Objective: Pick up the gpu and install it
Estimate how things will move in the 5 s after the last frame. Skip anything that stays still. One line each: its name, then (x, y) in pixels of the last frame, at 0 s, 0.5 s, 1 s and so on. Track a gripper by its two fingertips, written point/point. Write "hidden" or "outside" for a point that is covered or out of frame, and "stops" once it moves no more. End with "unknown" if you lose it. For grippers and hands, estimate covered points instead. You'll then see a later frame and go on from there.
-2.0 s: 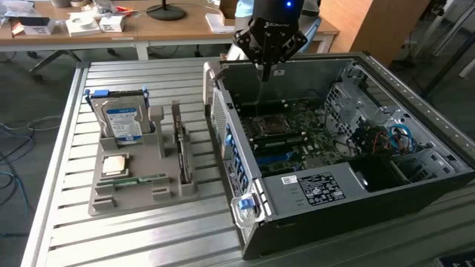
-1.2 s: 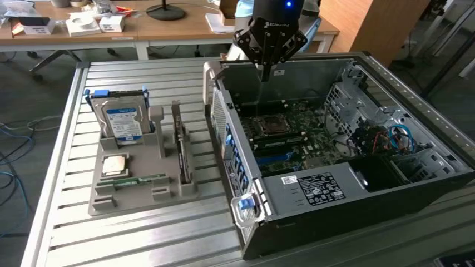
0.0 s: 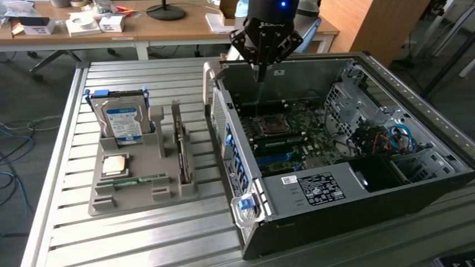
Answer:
gripper: (259, 79)/(259, 79) (255, 79)/(255, 79) (250, 80)/(250, 80) (244, 80)/(244, 80) (239, 80)/(238, 81) (233, 81)/(233, 81) (228, 81)/(228, 81) (222, 82)/(222, 82) (217, 82)/(217, 82) (211, 82)/(211, 82) (205, 83)/(205, 83)

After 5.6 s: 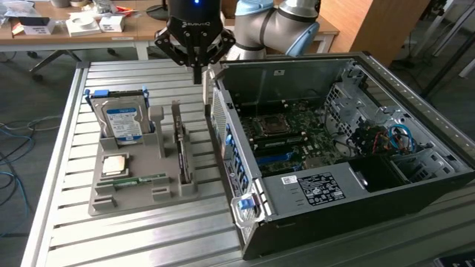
gripper: (198, 83)/(198, 83) (192, 83)/(191, 83) (187, 83)/(187, 83) (182, 84)/(182, 84) (179, 84)/(179, 84) (179, 84)/(178, 84) (178, 87)/(178, 87) (177, 90)/(177, 90) (177, 92)/(176, 92) stops

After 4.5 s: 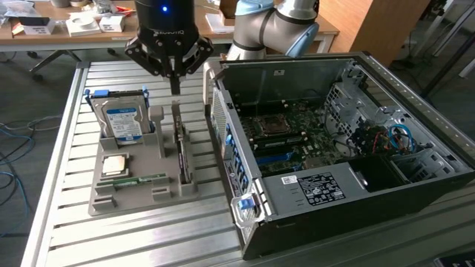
gripper: (177, 94)/(177, 94) (177, 95)/(177, 95) (177, 96)/(177, 96) (177, 97)/(177, 97) (177, 99)/(177, 99) (177, 100)/(177, 100) (177, 101)/(177, 101) (176, 102)/(175, 102) (175, 103)/(174, 103) stops

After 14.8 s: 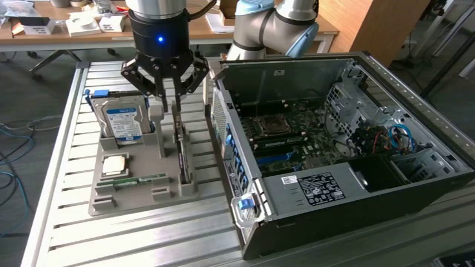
gripper: (179, 110)/(168, 111) (180, 111)/(168, 112) (180, 114)/(169, 115) (180, 117)/(169, 118) (180, 119)/(170, 120) (181, 122)/(170, 123) (181, 122)/(170, 123) (181, 122)/(170, 123) (183, 123)/(168, 124) (183, 126)/(169, 127) (184, 129)/(169, 130)

